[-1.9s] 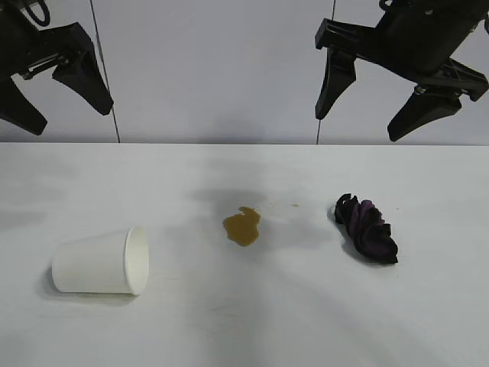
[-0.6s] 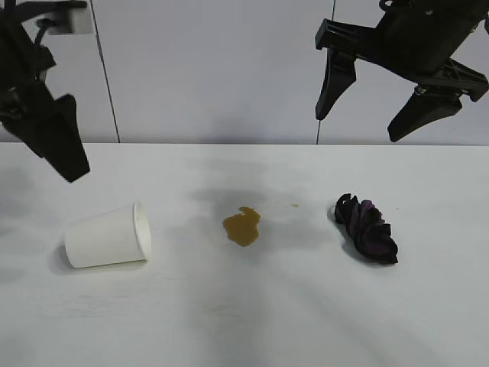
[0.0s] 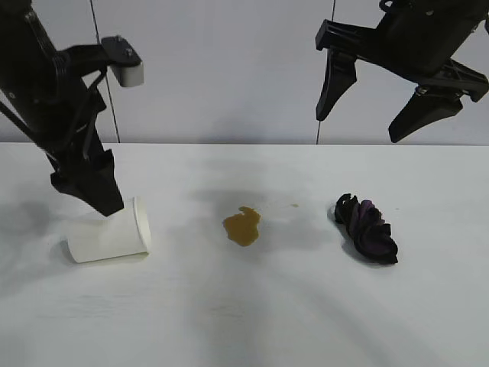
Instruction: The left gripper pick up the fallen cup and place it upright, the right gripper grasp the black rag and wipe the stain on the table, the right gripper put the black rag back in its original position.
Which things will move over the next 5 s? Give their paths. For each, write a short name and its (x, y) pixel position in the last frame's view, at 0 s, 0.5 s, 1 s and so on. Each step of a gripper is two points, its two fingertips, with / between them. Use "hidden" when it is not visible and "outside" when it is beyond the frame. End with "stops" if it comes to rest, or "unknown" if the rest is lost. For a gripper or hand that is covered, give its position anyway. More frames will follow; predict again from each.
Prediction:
white paper cup: (109, 231) (108, 236) (107, 238) (137, 210) (131, 145) (139, 178) (144, 206) stops
robot's left gripper: (110, 187)/(120, 219) (119, 231)/(127, 264) (129, 249)/(132, 278) (160, 209)/(164, 227) (146, 138)/(153, 150) (157, 176)/(161, 190) (157, 194)/(163, 214) (114, 158)/(140, 152) (84, 159)/(130, 146) stops
robot's right gripper: (333, 127)/(378, 140) (333, 128)/(378, 140) (333, 128)/(378, 141) (333, 129)/(378, 141) (333, 128)/(378, 141) (333, 128)/(378, 140) (333, 127)/(378, 140) (333, 127)/(378, 140) (349, 141)/(395, 149) (358, 217)/(401, 219) (366, 231)/(390, 233)

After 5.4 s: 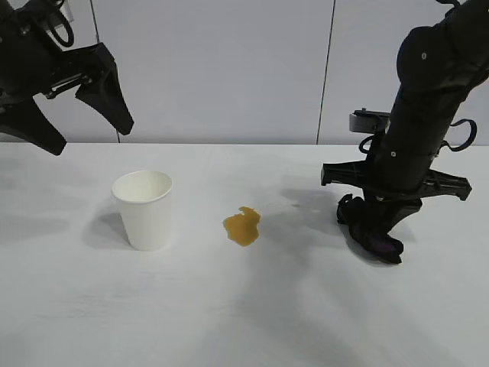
black and purple rag: (370, 229) (292, 215) (253, 217) (302, 207) (262, 221) (242, 223) (323, 207) (399, 217) (392, 227) (353, 234) (339, 236)
robot's right gripper: (370, 239)/(377, 240) (281, 175)/(287, 176) (247, 240)/(254, 240) (329, 213)/(335, 214) (264, 226)/(270, 227) (248, 230)/(254, 231) (330, 213)/(336, 214) (424, 230)/(431, 231) (361, 207)/(368, 208) (327, 209)/(351, 213) (323, 165)/(366, 181)

